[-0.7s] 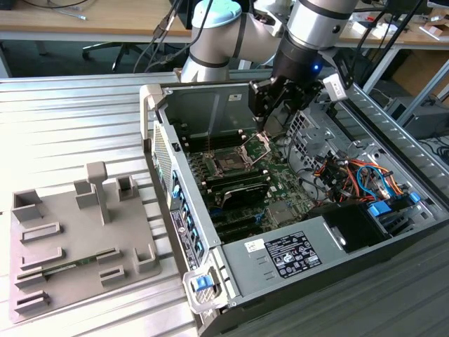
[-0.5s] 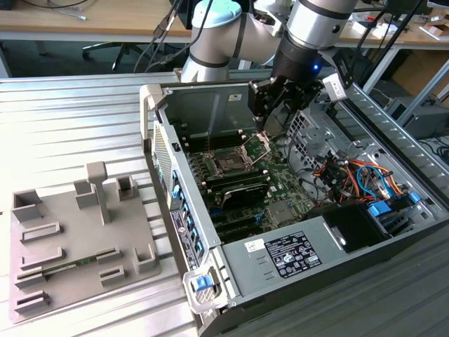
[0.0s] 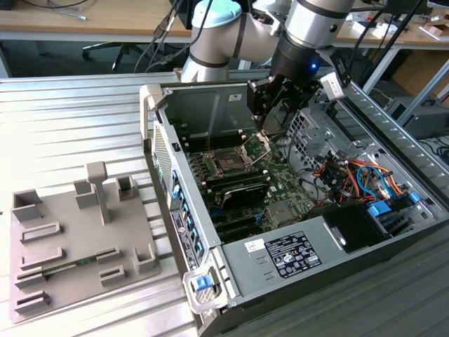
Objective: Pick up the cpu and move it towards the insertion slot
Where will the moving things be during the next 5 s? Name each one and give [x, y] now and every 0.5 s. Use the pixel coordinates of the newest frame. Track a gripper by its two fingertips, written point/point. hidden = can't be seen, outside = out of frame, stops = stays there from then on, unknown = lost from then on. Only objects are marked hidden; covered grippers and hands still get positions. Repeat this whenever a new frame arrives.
square silver CPU: [272, 125] [271, 125] [271, 126] [270, 126] [270, 126] [269, 126] [269, 126] [267, 126] [265, 124] stops
gripper: [277, 124]/[258, 127] [277, 124]/[258, 128] [276, 125]/[258, 129] [276, 126]/[257, 129] [276, 126]/[257, 130] [275, 126]/[256, 130] [275, 126]/[256, 130] [273, 125]/[254, 128] [272, 123]/[253, 127] [270, 122]/[251, 125] [269, 121]/[250, 124]

